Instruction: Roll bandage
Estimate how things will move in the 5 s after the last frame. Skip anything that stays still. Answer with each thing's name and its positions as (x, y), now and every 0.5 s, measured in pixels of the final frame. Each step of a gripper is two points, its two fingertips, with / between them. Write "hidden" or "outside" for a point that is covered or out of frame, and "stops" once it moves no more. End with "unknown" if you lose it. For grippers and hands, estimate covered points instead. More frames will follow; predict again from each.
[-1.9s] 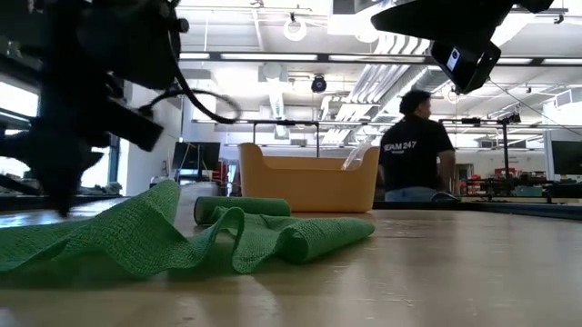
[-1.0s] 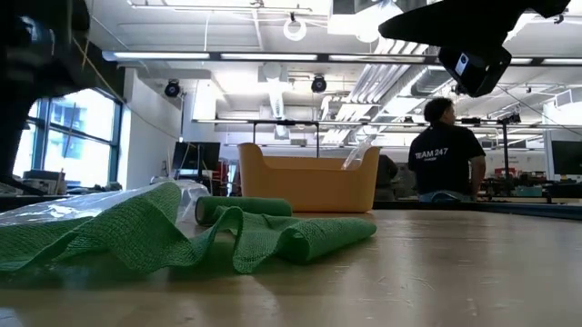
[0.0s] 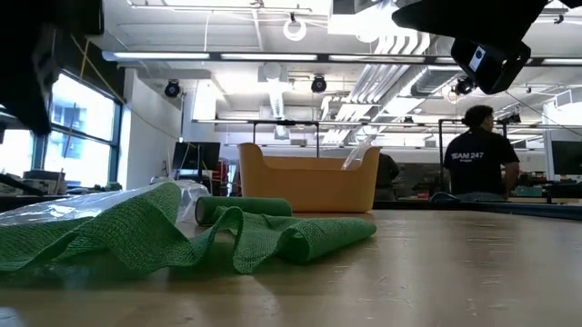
clear zip bag: (109, 207) (109, 207) (109, 207) (109, 207) (106, 204) (92, 187) (121, 139) (165, 112) (186, 107) (198, 97) (226, 99)
robot's left gripper: (52, 136)/(52, 136) (111, 56)/(111, 56) (131, 25)/(131, 25) outside (36, 239)/outside (12, 234)/(11, 234) (87, 92)/(87, 92) (180, 4)/(180, 4) (179, 8)/(179, 8) outside (275, 37)/(275, 25)
robot's right gripper: outside/(394, 21) outside/(391, 32) (381, 53)/(373, 87) (349, 14)/(345, 52) (363, 24)/(358, 63) (370, 19)/(363, 60) outside outside (259, 17)/(257, 15) (292, 1)/(292, 1) outside

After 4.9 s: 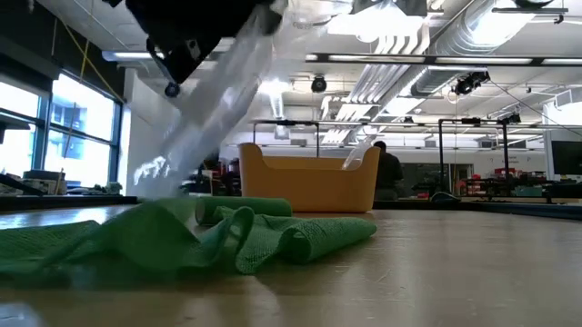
clear zip bag: (223, 98) (241, 102) (246, 108) (242, 108) (209, 81) (201, 57) (170, 50) (249, 77) (260, 167) (266, 210) (279, 124)
robot's left gripper: (277, 29)/(276, 4) (267, 29)/(267, 28) (280, 53)/(280, 53) (304, 8)/(304, 7) outside outside outside outside (258, 100)/(252, 62) (285, 196)/(265, 206) (284, 167)/(283, 167)
robot's right gripper: outside outside outside outside/(295, 10) outside outside outside (307, 79)/(307, 79) (419, 70)/(419, 70) (412, 76)/(412, 76) (412, 77)/(412, 77)

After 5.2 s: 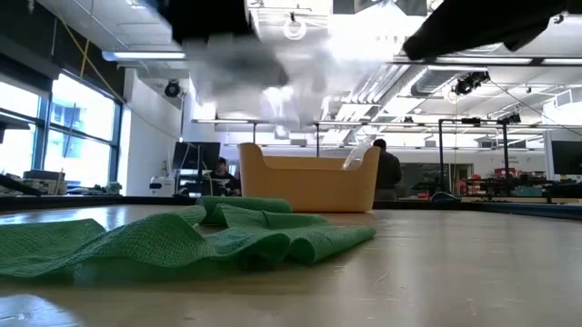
clear zip bag: (286, 64) hidden hidden hidden (273, 9) (276, 18) (285, 49) (294, 73) (292, 69) (289, 65) (298, 98)
robot's left gripper: (288, 84)/(288, 84) outside outside outside outside outside (276, 8)/(276, 8) (283, 25)/(283, 25) outside (317, 6)/(317, 6) (313, 36)/(313, 36)
robot's right gripper: (409, 54)/(409, 54) outside outside outside outside outside outside outside (347, 54)/(331, 28) (330, 52)/(329, 49) (340, 71)/(340, 71)

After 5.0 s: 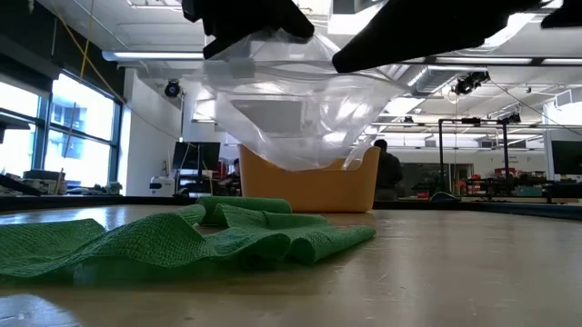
clear zip bag: (298, 98) (338, 125) (344, 96) (349, 99) (354, 124) (359, 150) (341, 154) (318, 116) (307, 125) (227, 121) (174, 142)
robot's left gripper: (313, 36)/(313, 36) (315, 20)/outside outside (358, 74)/(364, 64) (361, 61)/(363, 53) (352, 115)/(354, 115) (321, 145)/(322, 145) (351, 75)/(351, 75) (324, 57)/(324, 57) (228, 83)/(228, 83) (171, 79)/(171, 79)
robot's right gripper: (340, 71)/(340, 71) (384, 89)/(384, 89) (372, 33)/(372, 33) (376, 29)/(376, 29) (370, 55)/(370, 55) (344, 71)/(344, 71) (343, 46)/(342, 47) (387, 109)/(368, 105) (402, 155)/(378, 146) (373, 20)/(356, 35) (374, 53)/(361, 63)

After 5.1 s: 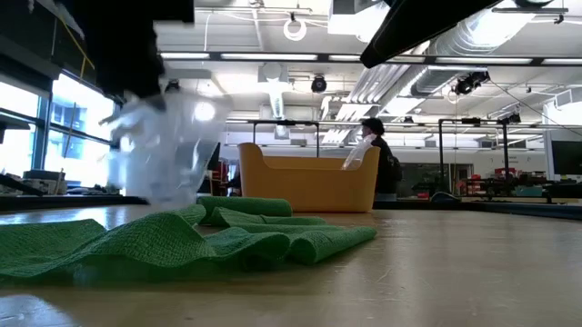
green bandage: (186, 240) (186, 240) (186, 240) (186, 240) (189, 235) (198, 209) (214, 166) (225, 137) (238, 105) (250, 81) (242, 84)
clear zip bag: (166, 147) (143, 177) stops
robot's left gripper: (166, 105)/(167, 106) (138, 117)/(146, 121) (178, 130)/(190, 104) (191, 213)/(211, 195) (211, 208)/(231, 191) (229, 143)/(241, 126) (251, 26)/outside outside outside outside outside
robot's right gripper: (376, 56)/(364, 65) (371, 145)/(364, 148) (301, 182)/(313, 201) (275, 186)/(286, 212) (275, 176)/(281, 206) (277, 168)/(278, 172) (303, 27)/(303, 28) outside outside outside outside

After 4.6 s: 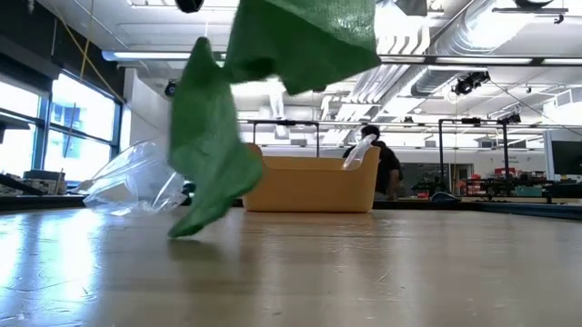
green bandage: (253, 77) (240, 86) (232, 89) (243, 88) (250, 70) hidden (289, 16) (232, 14) (225, 15) (233, 14) (216, 11)
robot's right gripper: outside outside outside outside outside outside (355, 40)/(345, 51) outside outside outside outside

